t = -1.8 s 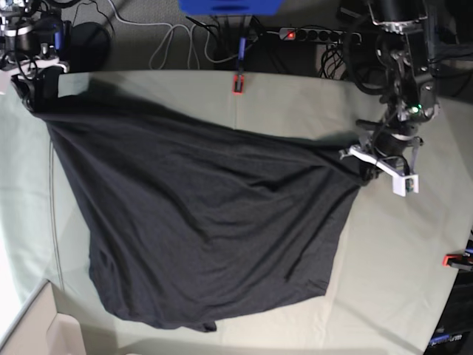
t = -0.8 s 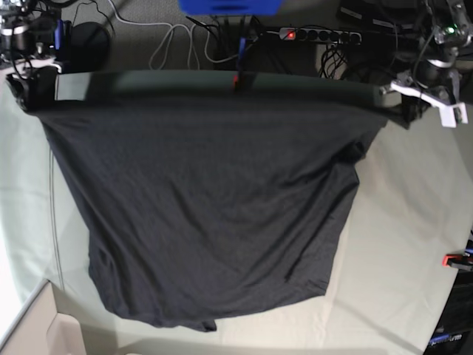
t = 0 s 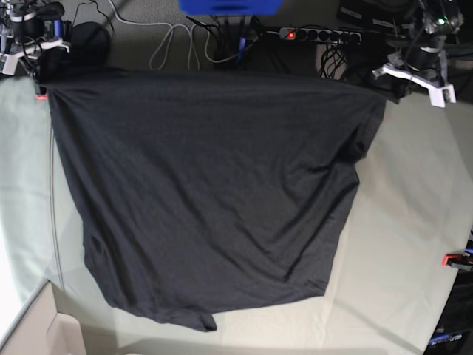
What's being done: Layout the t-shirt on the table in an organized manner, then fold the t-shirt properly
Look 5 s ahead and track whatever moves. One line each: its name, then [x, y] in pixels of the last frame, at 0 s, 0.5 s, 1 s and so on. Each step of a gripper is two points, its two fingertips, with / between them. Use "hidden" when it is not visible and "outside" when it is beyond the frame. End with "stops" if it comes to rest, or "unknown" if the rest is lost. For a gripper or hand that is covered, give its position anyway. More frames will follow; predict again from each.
robot's left gripper: [397, 94]/[397, 94] [420, 93]/[399, 101] [401, 231]/[377, 239] [347, 260]/[326, 266] [332, 248]/[311, 251] [329, 245]/[329, 245] [344, 250]/[325, 253] [331, 245]/[330, 245] [341, 254]/[341, 254] [396, 270]/[395, 270] [403, 272]/[402, 272]
robot's right gripper: [40, 76]/[39, 76] [42, 77]/[29, 73] [30, 77]/[19, 72] stops

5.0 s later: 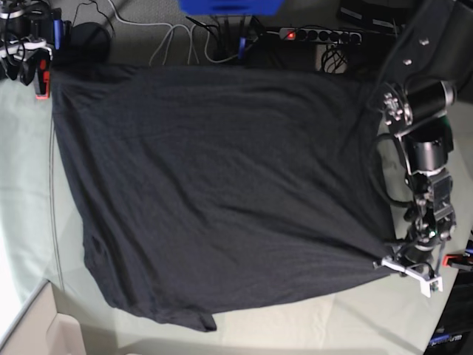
robot's left gripper: [403, 272]/[402, 272] [414, 324]/[413, 324] [408, 274]/[393, 281] [406, 154]/[392, 160] [397, 79]/[383, 85] [399, 76]/[386, 82] [389, 88]/[374, 92] [382, 91]/[367, 95] [375, 95]/[372, 96] [387, 102]/[386, 103] [437, 119]/[436, 120]
robot's right gripper: [28, 80]/[16, 75] [27, 81]/[15, 76] [25, 89]/[10, 82] [27, 93]/[10, 86] [34, 104]/[17, 97] [35, 103]/[18, 96] [36, 102]/[18, 96] [36, 102]/[18, 96] [35, 102]/[18, 95] [45, 100]/[28, 93] [68, 98]/[51, 93]

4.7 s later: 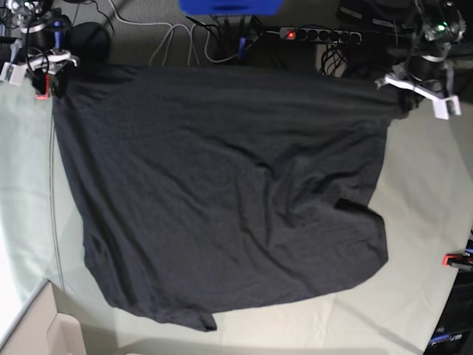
dark grey t-shirt: [219, 184] [225, 184] [230, 185] [234, 185] stops
robot's left gripper: [408, 107]/[407, 107] [451, 125]/[450, 126] [458, 136]/[457, 137] [470, 144]/[470, 144] [471, 145]/[470, 146] [470, 144]/[469, 145] [470, 144]/[469, 145] [465, 142]/[464, 143] [465, 146]/[465, 146] [466, 146]/[465, 146] [468, 149]/[467, 150]
robot's right gripper: [61, 92]/[44, 86] [69, 100]/[52, 94] [74, 94]/[58, 88] [98, 90]/[81, 85] [92, 85]/[76, 79] [95, 87]/[79, 82] [81, 97]/[62, 94] [100, 83]/[82, 80] [110, 80]/[93, 78] [93, 89]/[93, 89] [62, 120]/[62, 120]

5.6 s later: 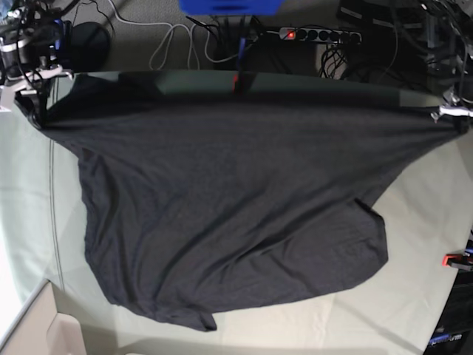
dark grey t-shirt: [233, 190] [228, 199] [224, 209] [221, 217] [219, 222] [217, 224] [218, 269] [201, 328] [193, 313] [202, 267] [215, 231]
robot's left gripper: [462, 129]/[461, 130] [465, 151]/[464, 152] [427, 175]/[426, 176] [423, 201]/[422, 201] [417, 200]/[417, 201] [424, 197]/[424, 197] [404, 330]/[403, 330] outside outside [428, 282]/[427, 283] [434, 195]/[434, 195]
robot's right gripper: [41, 122]/[40, 122] [45, 133]/[45, 133] [47, 159]/[46, 159] [49, 182]/[48, 182] [40, 188]/[39, 188] [37, 187]/[37, 187] [8, 273]/[7, 273] outside outside [31, 252]/[31, 252] [29, 204]/[28, 205]

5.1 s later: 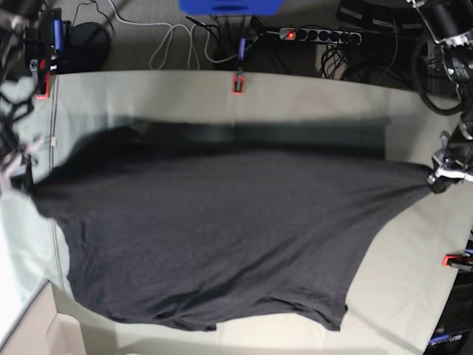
dark grey t-shirt: [217, 223] [211, 215] [212, 216] [213, 216] [211, 220] [205, 229] [200, 238] [199, 245] [199, 252] [200, 254] [202, 256]
robot's left gripper: [435, 189]/[435, 190] [433, 174]/[433, 175] [423, 146]/[422, 147] [424, 154]/[423, 154] [412, 195]/[411, 195] [399, 220]/[398, 220] [409, 236]/[408, 236] [387, 253]/[386, 253] [395, 270]/[394, 271] [394, 275]/[394, 276] [396, 272]/[394, 274]
robot's right gripper: [30, 188]/[29, 188] [35, 151]/[34, 151] [44, 157]/[43, 157] [45, 166]/[44, 167] [33, 164]/[32, 164] [26, 177]/[25, 177] [34, 198]/[33, 198] [30, 227]/[29, 227] [27, 239]/[27, 239] [36, 241]/[36, 241] [47, 269]/[47, 269]

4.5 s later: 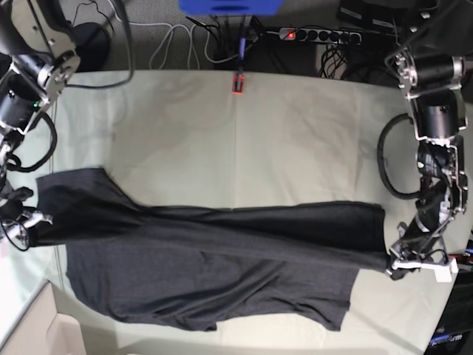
dark grey t-shirt: [200, 254] [202, 256] [205, 258] [206, 258] [206, 258] [206, 258] [206, 258] [207, 261] [209, 262] stops
robot's left gripper: [394, 276]/[394, 276] [395, 272]/[393, 274] [396, 270]/[394, 272] [384, 219]/[370, 229] [384, 211]/[361, 221] [370, 222]/[369, 222] stops
robot's right gripper: [34, 241]/[33, 241] [48, 268]/[47, 268] [52, 272]/[47, 272] [54, 251]/[33, 249] [65, 219]/[43, 221] [61, 200]/[41, 198] [64, 204]/[50, 201] [43, 242]/[42, 242] [81, 284]/[81, 284] [73, 263]/[53, 263] [67, 222]/[47, 220]

